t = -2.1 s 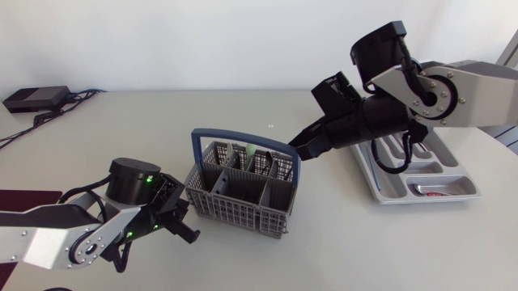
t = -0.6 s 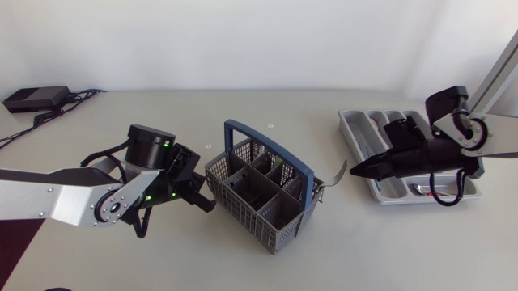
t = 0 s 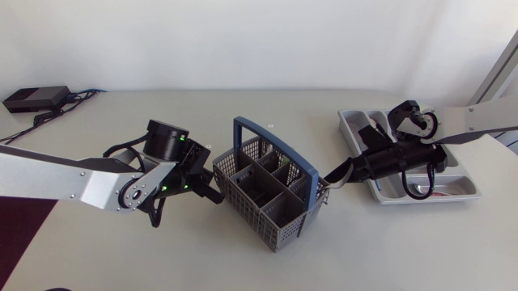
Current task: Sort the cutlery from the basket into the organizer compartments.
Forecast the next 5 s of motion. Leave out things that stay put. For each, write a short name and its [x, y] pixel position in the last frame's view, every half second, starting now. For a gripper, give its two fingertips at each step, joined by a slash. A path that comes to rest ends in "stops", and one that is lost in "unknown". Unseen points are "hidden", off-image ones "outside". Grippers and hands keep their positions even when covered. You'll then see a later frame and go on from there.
gray cutlery basket with blue handle: [270, 190] [275, 189] [267, 190] [267, 190] [265, 189] [263, 189] [260, 186] [257, 181] [255, 178] stops
metal fork: [330, 187] [320, 218] [298, 232] [298, 232] hidden hidden hidden hidden [204, 195] stops
green plastic spoon: [284, 167] [295, 174] [299, 184] [299, 184] [297, 186] [295, 188] [286, 191] [272, 195] [261, 198] stops
white spoon: hidden [288, 159] [297, 167] [297, 167] [297, 169] [298, 171] [294, 177] [288, 185] [283, 192] stops
metal spoon: hidden [295, 189] [291, 199] [290, 199] [286, 200] [281, 201] [269, 199] [251, 196] [237, 194] stops
robot's left gripper: [213, 180]/[213, 180] [222, 165]/[222, 165] [207, 156]/[207, 156] [202, 221]/[202, 221] [225, 251]/[225, 251] [225, 229]/[225, 229] [210, 198]/[210, 198] [213, 172]/[213, 172] [212, 165]/[212, 165] [200, 161]/[200, 161] [173, 178]/[173, 178]
robot's right gripper: [323, 182]/[323, 182] [311, 201]/[311, 201] [323, 188]/[323, 188] [322, 164]/[322, 164] [313, 147]/[313, 147] [303, 152]/[303, 152] [311, 173]/[311, 173] [312, 182]/[312, 182] [305, 173]/[305, 173] [309, 174]/[309, 174] [319, 178]/[321, 177]

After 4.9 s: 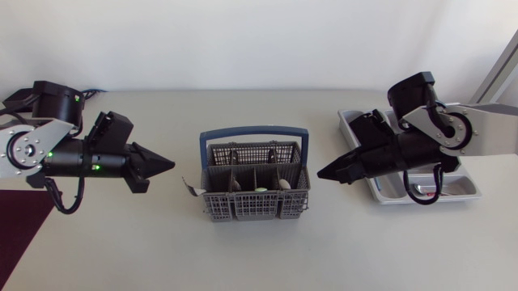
gray cutlery basket with blue handle: [255, 176] [255, 176] [255, 176] [255, 176] [255, 176] [255, 175] [255, 175] [255, 175] [255, 175] [261, 174] [265, 177]
metal fork: [205, 194] [205, 194] [205, 194] [205, 194] [205, 194] [204, 193] hidden [204, 192] hidden [203, 183] hidden
robot's left gripper: [176, 170]/[176, 170] [170, 194]/[170, 194] [173, 196]/[174, 197] [172, 204]/[173, 205] [168, 205]/[169, 207] [171, 208]/[171, 208] [180, 204]/[180, 204] [181, 200]/[181, 200] [183, 202]/[183, 202] stops
robot's right gripper: [317, 177]/[317, 177] [302, 186]/[307, 180] [281, 201]/[287, 192] [233, 192]/[240, 182] [202, 206]/[209, 193] [199, 211]/[206, 197] [198, 197]/[205, 183] [192, 197]/[198, 184] [194, 183]/[197, 177] [198, 172]/[199, 171] [197, 149]/[198, 149]

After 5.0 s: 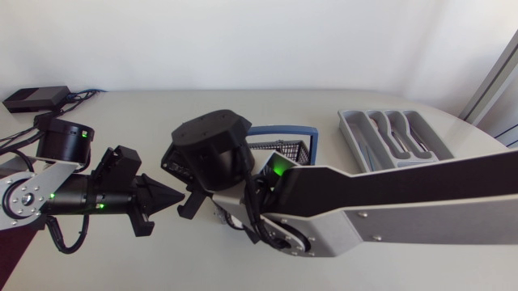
metal fork: hidden hidden [250, 151] [321, 118] [412, 124] [425, 129] [414, 131] [413, 134] stops
robot's left gripper: [185, 203]/[185, 203] [184, 193]/[184, 193] [198, 184]/[198, 184] [205, 178]/[206, 178] [206, 179]/[206, 179] [205, 179]/[206, 180] [202, 176]/[202, 176] [202, 175]/[202, 176] [202, 176]/[202, 176] stops
robot's right gripper: [197, 149]/[198, 149] [199, 136]/[199, 136] [224, 118]/[224, 118] [311, 95]/[311, 95] [400, 98]/[400, 98] [416, 108]/[416, 108] [407, 114]/[407, 114] [403, 117]/[403, 117] [399, 124]/[404, 121] [393, 127]/[402, 123] [397, 109]/[409, 104]

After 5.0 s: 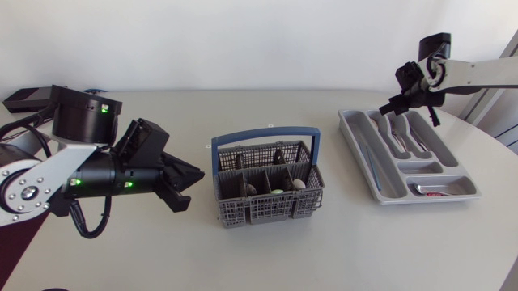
green plastic spoon: [276, 198] hidden hidden hidden hidden hidden hidden hidden hidden hidden [306, 207]
robot's left gripper: [202, 180]/[202, 180] [211, 197]/[212, 197] [251, 194]/[254, 203] [270, 194]/[272, 203] [271, 191]/[272, 200] [274, 185]/[275, 194] [275, 188]/[276, 195] [277, 191]/[277, 192] [280, 168]/[281, 168] [288, 169]/[288, 169] [295, 200]/[295, 201]
robot's right gripper: [397, 109]/[409, 104] [363, 124]/[375, 118] [351, 185]/[361, 174] [348, 219]/[357, 205] stops

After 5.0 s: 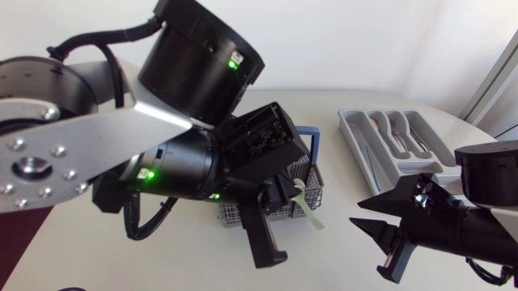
green plastic spoon: [306, 207] [315, 184] [318, 180] [322, 175] [322, 173] [324, 180] [327, 189] [359, 195] [396, 202] [420, 198] [439, 188]
robot's left gripper: [295, 200]/[295, 201] [305, 175]/[305, 175] [310, 172]/[310, 173] [306, 168]/[307, 168] [305, 166]/[306, 167] [299, 163]/[306, 168] [294, 156]/[307, 163] [255, 123]/[270, 132] [228, 124]/[242, 136] [225, 130]/[239, 142] [229, 140]/[243, 155]
robot's right gripper: [349, 222]/[358, 207] [336, 200]/[346, 181] [312, 182]/[325, 164] [309, 176]/[318, 163] [312, 172]/[313, 170] [314, 176]/[315, 174] [317, 188]/[318, 187] [352, 192]/[353, 190] [383, 207]/[384, 205] [413, 198]/[414, 196] [431, 190]/[431, 188]

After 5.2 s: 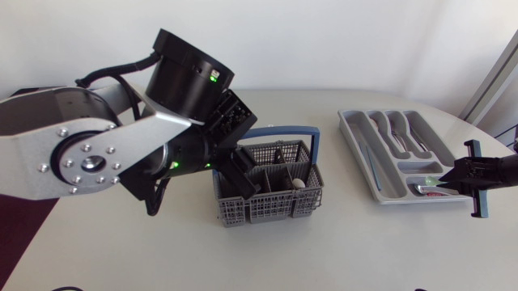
green plastic spoon: [447, 184] [445, 186] [437, 189] stops
white spoon: [297, 190] [297, 190] [297, 190] [297, 190] [297, 190] [297, 190] [297, 190] [297, 190] [297, 190] [297, 190] [300, 178]
robot's left gripper: [236, 144]/[250, 161] [252, 154]/[265, 175] [264, 166]/[275, 188] [284, 174]/[290, 199] [280, 183]/[284, 208] [255, 195]/[259, 221] [240, 202]/[244, 228] [238, 205]/[242, 231] [236, 207]/[240, 234] stops
robot's right gripper: [436, 188]/[435, 186] [436, 186]/[436, 184] [430, 195]/[428, 185] [429, 194]/[430, 176] [380, 182]/[385, 163] [319, 180]/[329, 166] [301, 187]/[311, 177] [294, 187]/[302, 180] [295, 185]/[300, 181] [296, 187]/[296, 187] [301, 166]/[301, 166]

